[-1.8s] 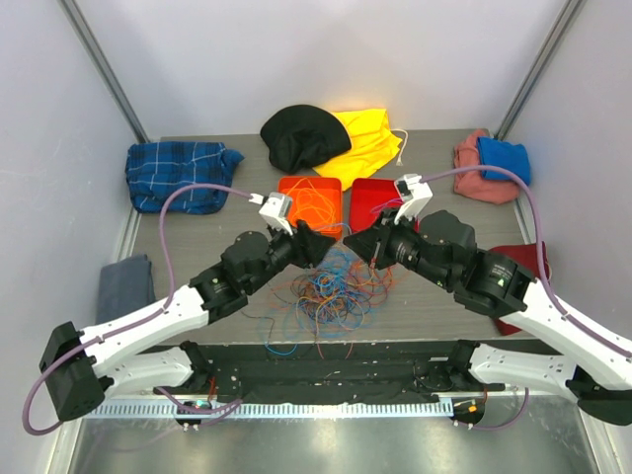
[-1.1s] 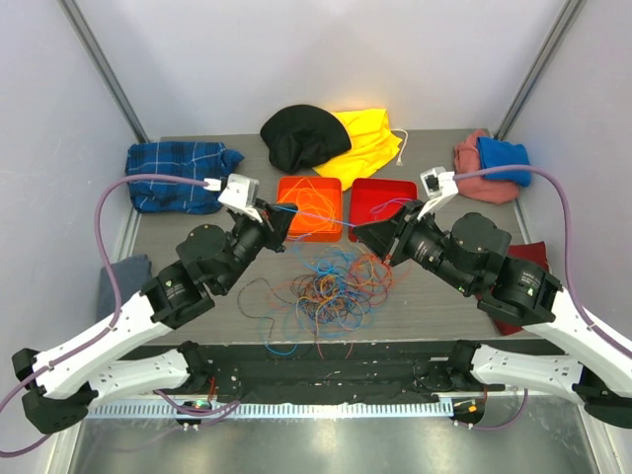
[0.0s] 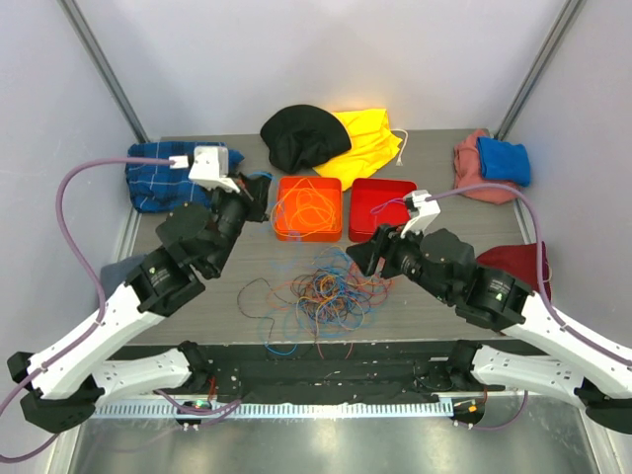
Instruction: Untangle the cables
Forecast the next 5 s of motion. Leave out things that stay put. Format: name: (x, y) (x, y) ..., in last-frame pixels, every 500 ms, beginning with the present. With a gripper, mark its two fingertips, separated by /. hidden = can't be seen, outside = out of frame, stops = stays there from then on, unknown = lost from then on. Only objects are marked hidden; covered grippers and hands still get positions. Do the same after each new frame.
blue cable: (296, 249) (319, 242) (326, 240) (333, 242) (333, 252) (331, 266) (330, 264) (333, 267) stops
purple cable: (294, 235) (313, 223) (318, 220) (327, 222) (331, 230) (333, 251) (328, 247) (334, 258) (335, 264) stops
robot's left gripper: (268, 172)/(269, 172) (318, 167)/(318, 167) (332, 165)/(333, 166) (341, 170)/(341, 170) (303, 189)/(310, 189) (255, 245)/(291, 242) (246, 227)/(283, 227) (255, 200)/(292, 206) (318, 237)/(344, 248) (326, 245)/(349, 256) (302, 233)/(324, 243)
robot's right gripper: (349, 248)/(369, 243) (333, 248)/(350, 241) (329, 237)/(345, 230) (327, 229)/(333, 227) (347, 230)/(347, 230) (360, 238)/(360, 238) (347, 242)/(347, 242) (353, 245)/(353, 245) stops

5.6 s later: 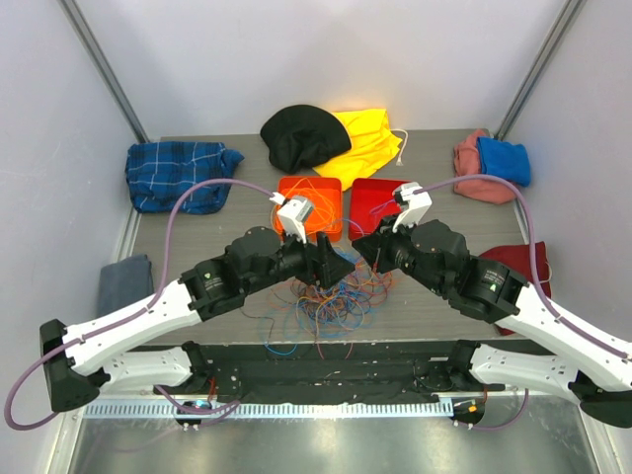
robot's left gripper: (332, 256)/(354, 265) (329, 249)/(350, 257) (333, 248)/(354, 256) (336, 246)/(357, 253) (344, 247)/(356, 251) (348, 244)/(349, 244) (340, 244)/(340, 244) (341, 244)/(341, 244) (343, 247)/(344, 247) stops
robot's right gripper: (356, 241)/(356, 241) (356, 241)/(356, 241) (357, 242)/(357, 242) (356, 242)/(356, 242) (357, 243)/(357, 243) (357, 244)/(357, 244) (354, 245)/(369, 240) (352, 247)/(358, 245) (347, 245)/(355, 242) stops

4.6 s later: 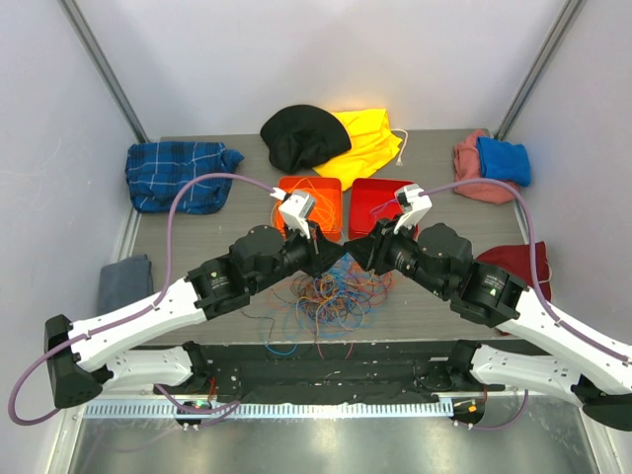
robot's left gripper: (345, 248)/(345, 248) (345, 250)/(345, 250) (344, 250)/(344, 250) (343, 249)/(344, 249) (343, 246)/(343, 247) (315, 249)/(316, 249) (327, 246)/(328, 246) (334, 246)/(335, 246) (336, 246)/(336, 246) (330, 244)/(330, 244) (327, 245)/(328, 246)
robot's right gripper: (345, 244)/(353, 241) (344, 245)/(349, 243) (345, 246)/(347, 245) (352, 246)/(352, 246) (355, 244)/(355, 244) (374, 231)/(375, 231) (349, 248)/(355, 246) (338, 249)/(345, 247) (340, 248)/(342, 247) (348, 245)/(348, 245) (346, 245)/(356, 241)

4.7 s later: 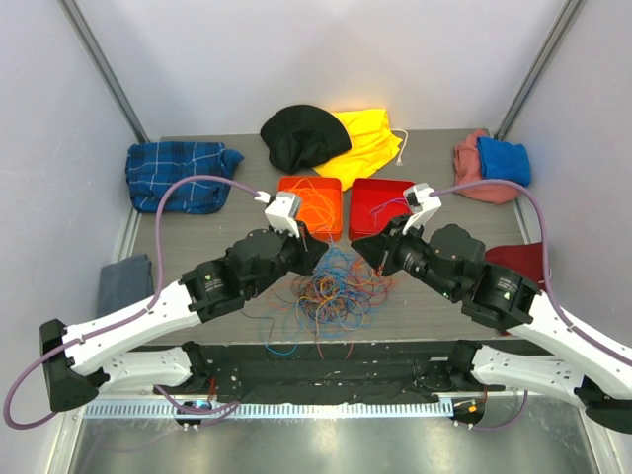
robot's right gripper: (355, 241)/(355, 241) (343, 246)/(353, 242) (338, 247)/(346, 244) (337, 249)/(344, 246) (339, 249)/(343, 248) (341, 249)/(341, 249) (344, 248)/(344, 248) (362, 234)/(362, 234) (337, 248)/(355, 242) (328, 248)/(338, 244) (327, 249)/(334, 246)

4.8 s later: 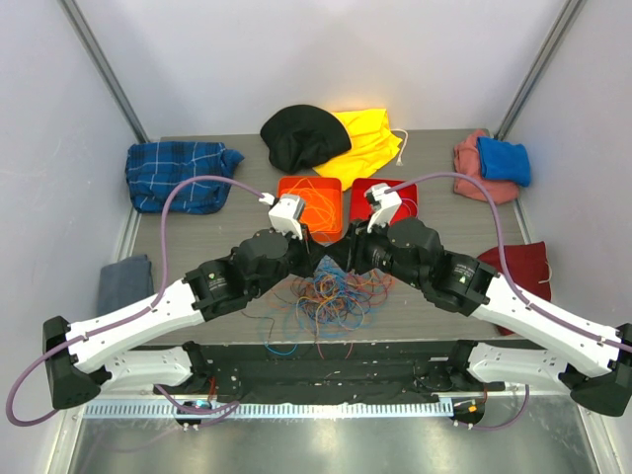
robot's left gripper: (325, 248)/(325, 248) (326, 247)/(326, 248) (326, 247)/(327, 247) (325, 246)/(326, 246) (325, 244)/(325, 244) (324, 244)/(325, 244) (308, 242)/(308, 242) (309, 243)/(309, 243) (320, 238)/(321, 238) stops
robot's right gripper: (326, 249)/(335, 245) (327, 249)/(337, 245) (331, 251)/(337, 248) (337, 247)/(337, 247) (344, 244)/(344, 244) (345, 244)/(345, 244) (370, 233)/(370, 233) (348, 240)/(360, 237) (330, 248)/(340, 244) (330, 250)/(339, 246) (331, 244)/(339, 243)

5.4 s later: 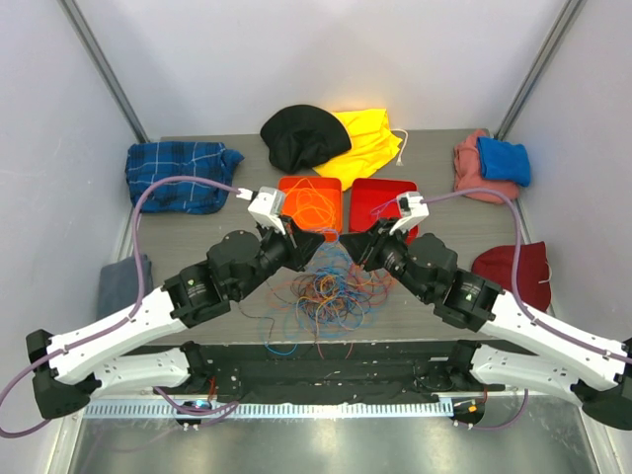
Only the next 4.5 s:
purple cable: (329, 256) (328, 254) (329, 252) (328, 250) (327, 248) (327, 248) (327, 248) (329, 248) (333, 250) (343, 245)
robot's left gripper: (323, 235)/(323, 235) (320, 232)/(320, 232) (324, 228)/(325, 228) (324, 227)/(325, 227) (322, 225)/(322, 225) (323, 226)/(323, 226) (323, 226)/(323, 226) (325, 227)/(325, 227) (326, 231)/(326, 231) (310, 228)/(311, 229)
robot's right gripper: (341, 236)/(344, 236) (341, 238)/(346, 237) (330, 244)/(334, 243) (325, 244)/(332, 242) (327, 241)/(334, 240) (330, 236)/(336, 235) (331, 231)/(336, 230) (330, 228)/(333, 228) (340, 228)/(340, 228) (356, 225)/(356, 225)

